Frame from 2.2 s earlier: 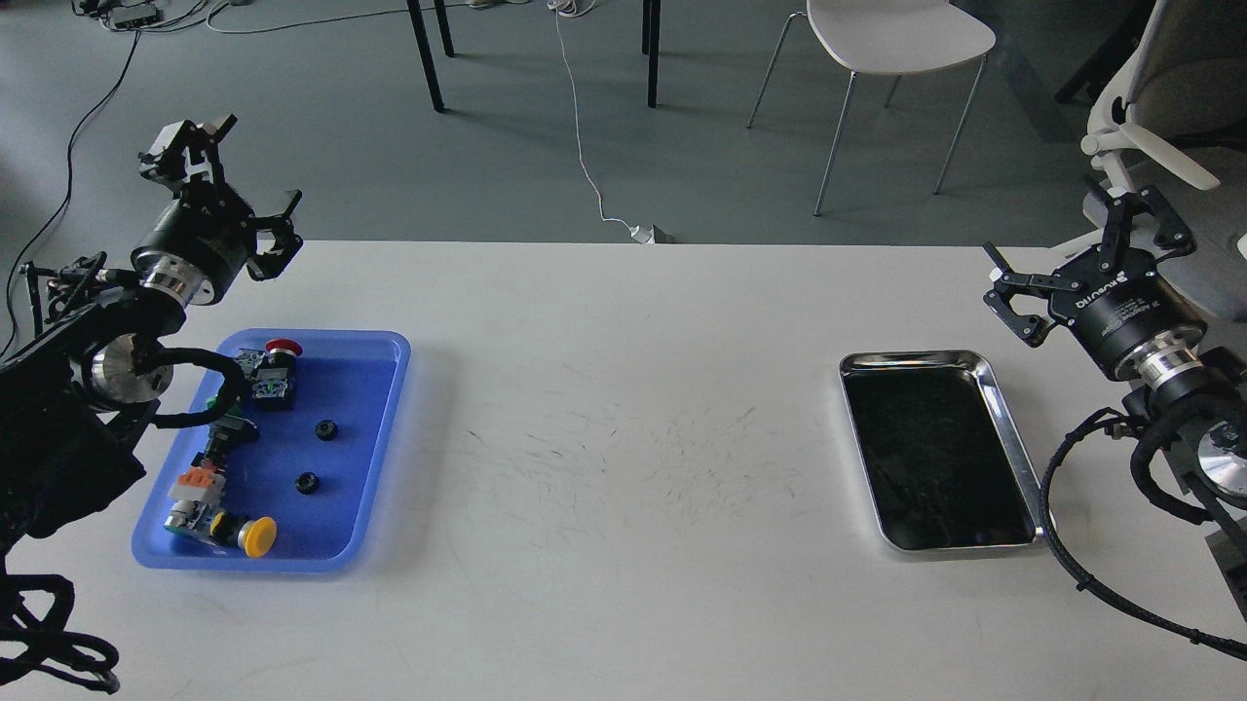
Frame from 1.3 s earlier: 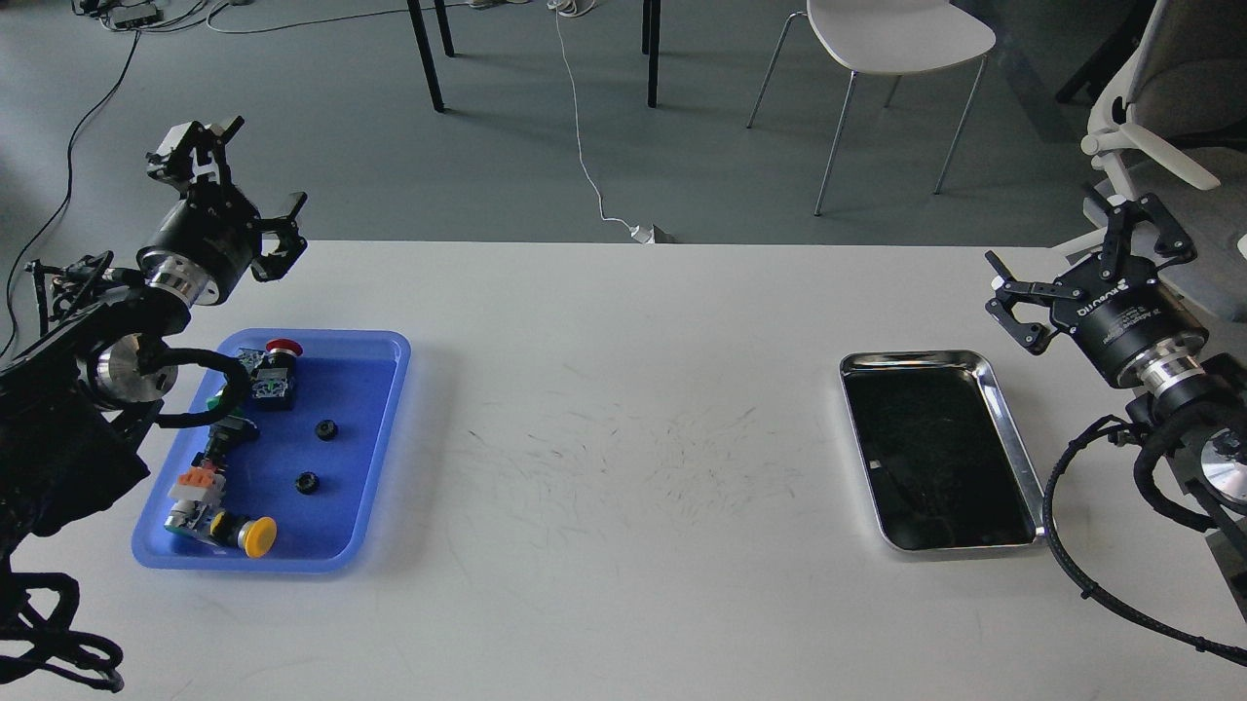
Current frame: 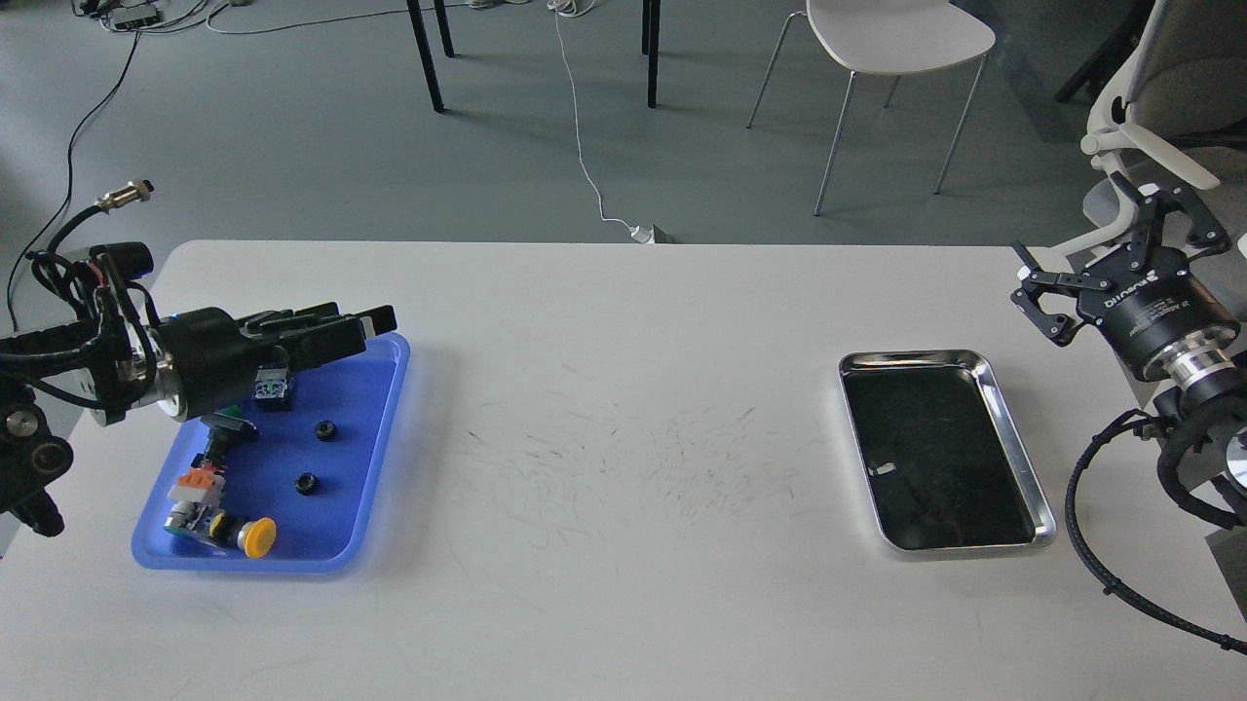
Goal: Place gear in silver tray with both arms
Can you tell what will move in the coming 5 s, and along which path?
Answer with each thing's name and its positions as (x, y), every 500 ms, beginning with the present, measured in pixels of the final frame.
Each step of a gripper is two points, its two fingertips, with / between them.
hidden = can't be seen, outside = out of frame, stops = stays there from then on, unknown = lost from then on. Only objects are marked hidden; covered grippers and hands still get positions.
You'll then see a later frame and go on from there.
small black gear: (327, 430) (327, 430) (327, 430) (327, 430) (327, 431) (329, 400) (393, 322) (552, 309) (705, 392) (723, 425) (727, 451)
robot's left gripper: (388, 311)/(338, 313) (356, 417)/(303, 384) (358, 442)/(308, 408) (347, 444)/(304, 417) (335, 443)/(313, 429) (334, 445)/(324, 438) (361, 306)/(350, 298) (619, 302)/(609, 294) (759, 404)/(748, 394) (713, 422)/(702, 413) (729, 462)/(715, 451)
robot's right gripper: (1115, 175)/(1022, 238) (1108, 182)/(1017, 245) (1103, 182)/(1013, 245) (1102, 182)/(1012, 246) (1099, 183)/(1010, 246) (1099, 184)/(1010, 247) (1106, 178)/(1016, 243) (1156, 175)/(1064, 242) (1167, 181)/(1075, 248) stops

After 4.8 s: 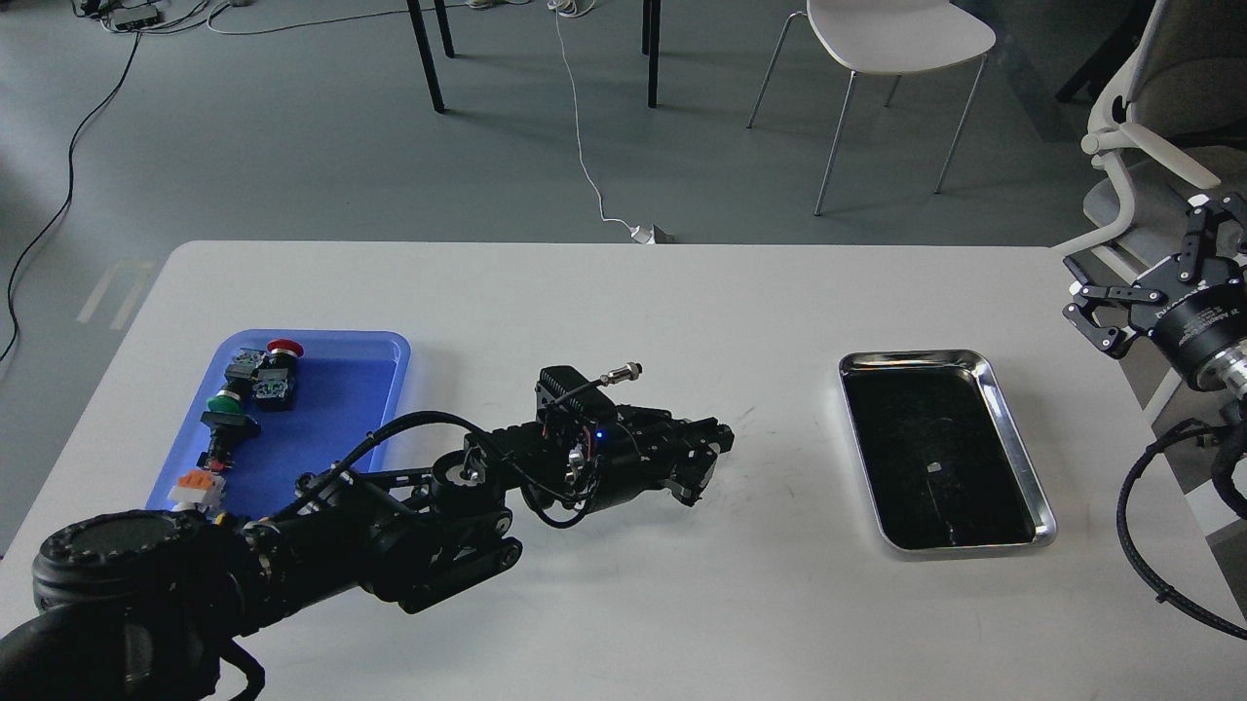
small black gear: (725, 438) (731, 473) (729, 473) (729, 473) (729, 473) (729, 473) (729, 472) (731, 471) (727, 417) (1002, 367) (951, 394)
robot's left gripper: (730, 444)/(717, 434) (745, 479)/(719, 458) (776, 363)/(726, 344) (522, 118)/(513, 176) (356, 57)/(391, 131) (310, 66)/(349, 138) (299, 61)/(340, 133) (282, 54)/(324, 127) stops
robot's right gripper: (1165, 188)/(1074, 254) (1163, 189)/(1072, 254) (1113, 182)/(1034, 253) (994, 175)/(987, 261) (790, 329)/(862, 341) (690, 433)/(757, 418) (703, 480)/(764, 460) (733, 473)/(752, 466) (745, 427)/(746, 426) (1006, 329)/(1008, 329) (956, 392)/(958, 392)

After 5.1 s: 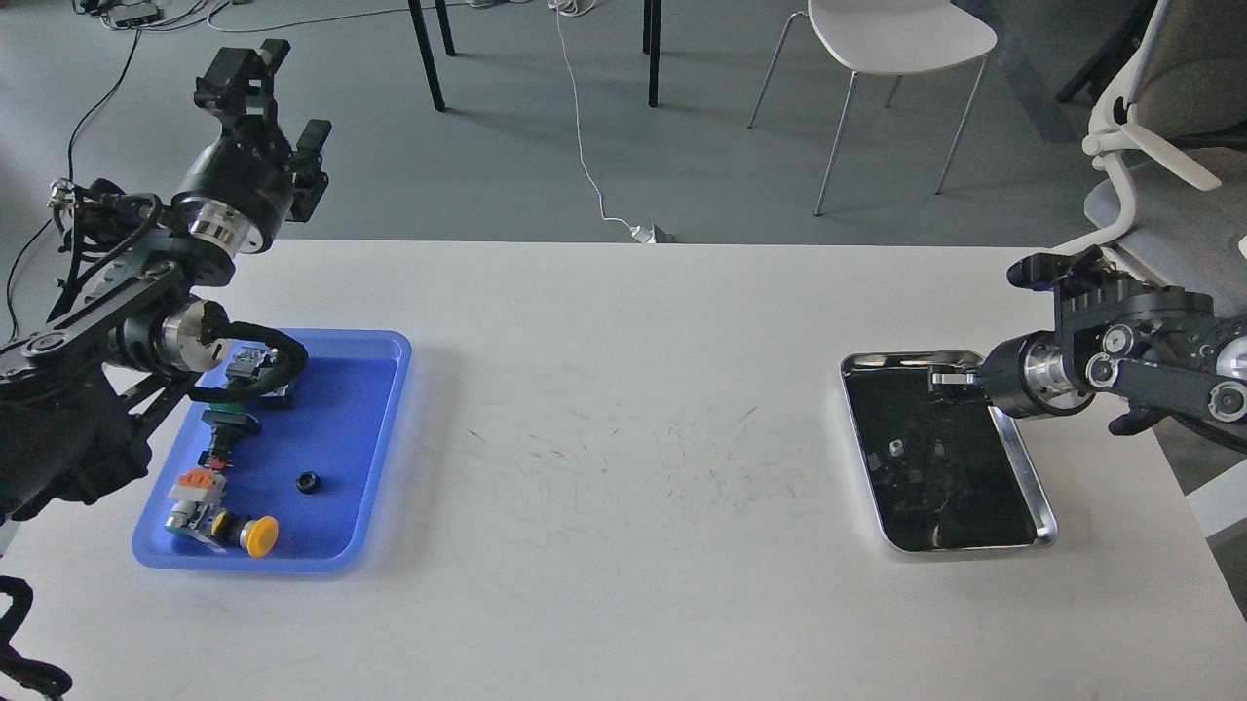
small black gear: (941, 397) (934, 418) stops
small black gear: (308, 483) (308, 483) (308, 483) (308, 483) (308, 483) (308, 483) (309, 481) (313, 471) (355, 435) (533, 351) (780, 433)
robot's left gripper: (274, 48)/(317, 121) (274, 48)/(318, 122) (236, 31)/(281, 109) (274, 146)/(282, 211) (315, 365)/(263, 350) (312, 479)/(261, 437) (334, 487)/(287, 449) (318, 484)/(306, 474) (320, 423)/(314, 417) (551, 339)/(545, 333) (797, 435)/(791, 427)
robot's right gripper: (942, 394)/(943, 394) (897, 400)/(968, 408) (843, 252)/(907, 282) outside/(1036, 69) (1159, 163)/(1072, 228) (1120, 212)/(1036, 267) (1114, 224)/(1032, 278) (1114, 225)/(1032, 279) (1109, 222)/(1026, 275) (1149, 207)/(1061, 261) (1161, 219)/(1072, 272)

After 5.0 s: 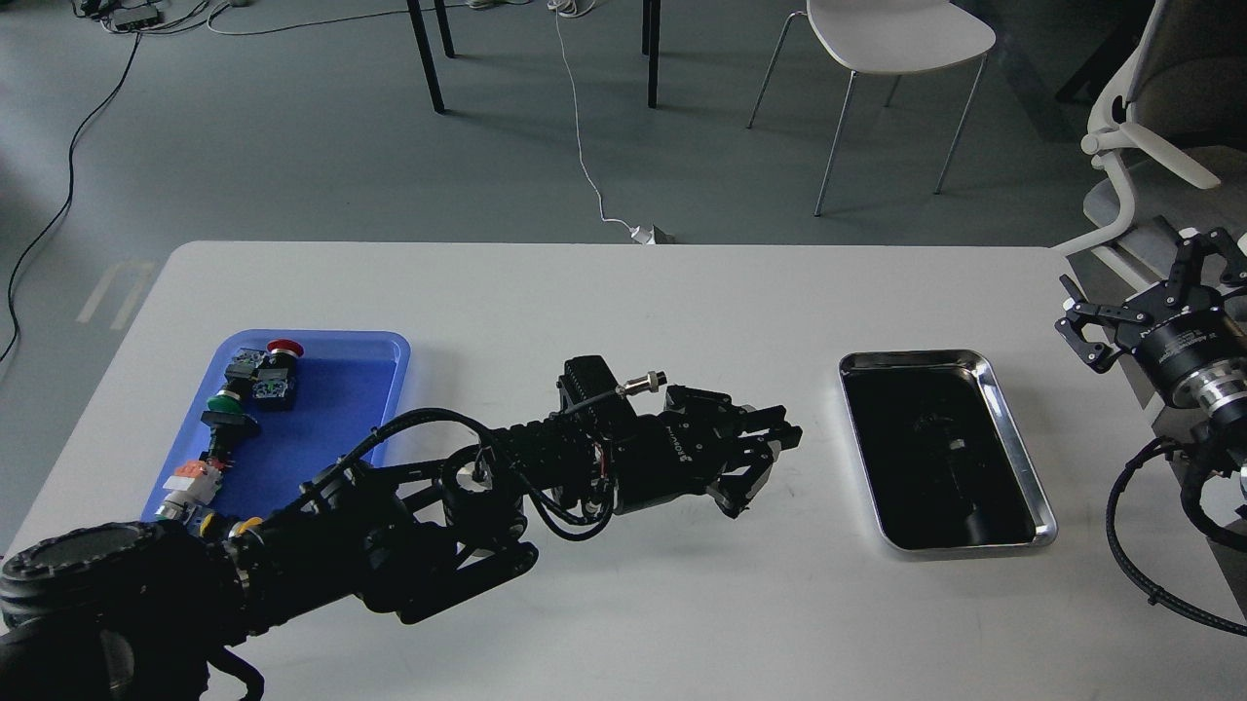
small black gear: (789, 436) (702, 469) (715, 475) (719, 479) stops
robot's left gripper: (798, 438)/(791, 430) (706, 467)/(699, 458) (760, 487)/(726, 444) (763, 335)/(713, 308) (445, 57)/(422, 104) (282, 53)/(322, 125) (275, 62)/(319, 135) (263, 51)/(310, 124) (253, 40)/(303, 114) (242, 35)/(294, 110) (235, 29)/(289, 105)
robot's right gripper: (1164, 218)/(1075, 272) (1176, 224)/(1086, 278) (1165, 213)/(1076, 267) (1024, 130)/(953, 205) (680, 261)/(722, 314) (670, 451)/(738, 420) (705, 464)/(767, 431) (714, 463)/(769, 440) (698, 468)/(757, 453) (704, 485)/(755, 475) (729, 489)/(757, 483)

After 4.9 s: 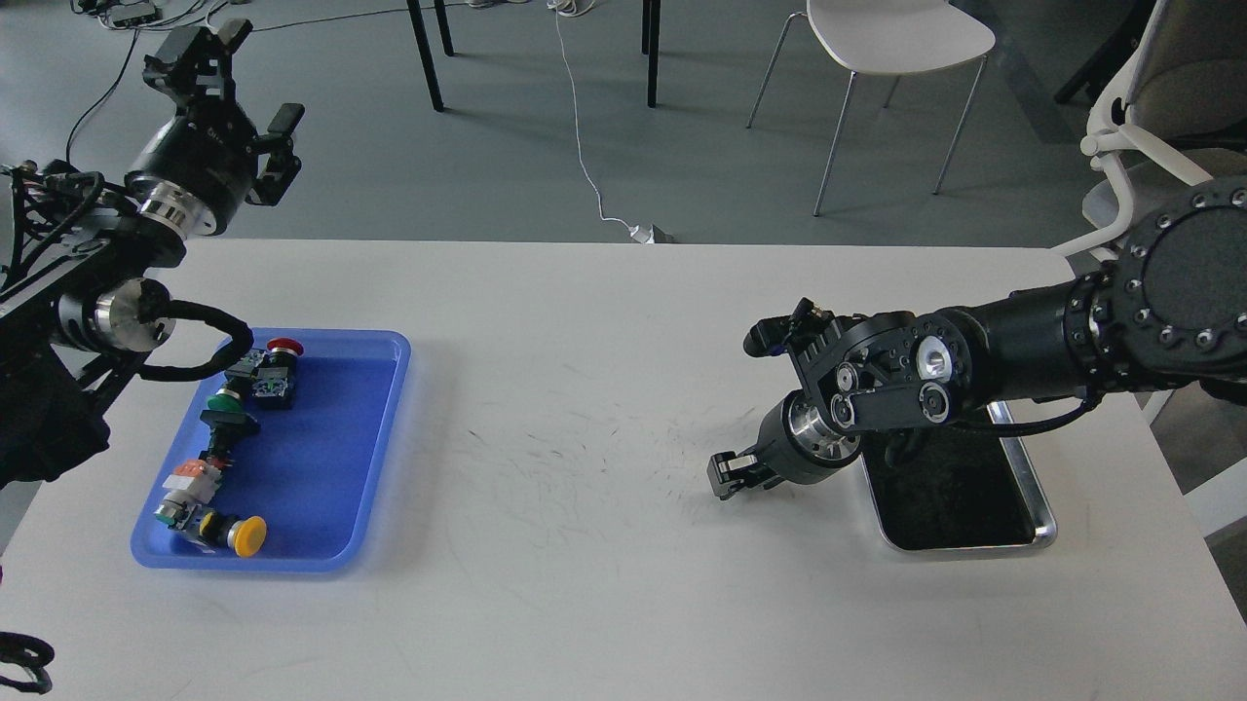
small black gear: (727, 483) (731, 477) (733, 473) (733, 474) (734, 477) (738, 469) (740, 462) (687, 386) (875, 374) (913, 439) (924, 460)
robot's right gripper: (727, 489)/(758, 483) (717, 472)/(767, 461) (703, 466)/(759, 458) (720, 475)/(754, 470) (731, 479)/(764, 473) (739, 470)/(765, 465) (752, 458)/(753, 458) (697, 385)/(698, 385) (863, 378)/(864, 379) (934, 460)/(936, 460) (884, 429)/(957, 434)

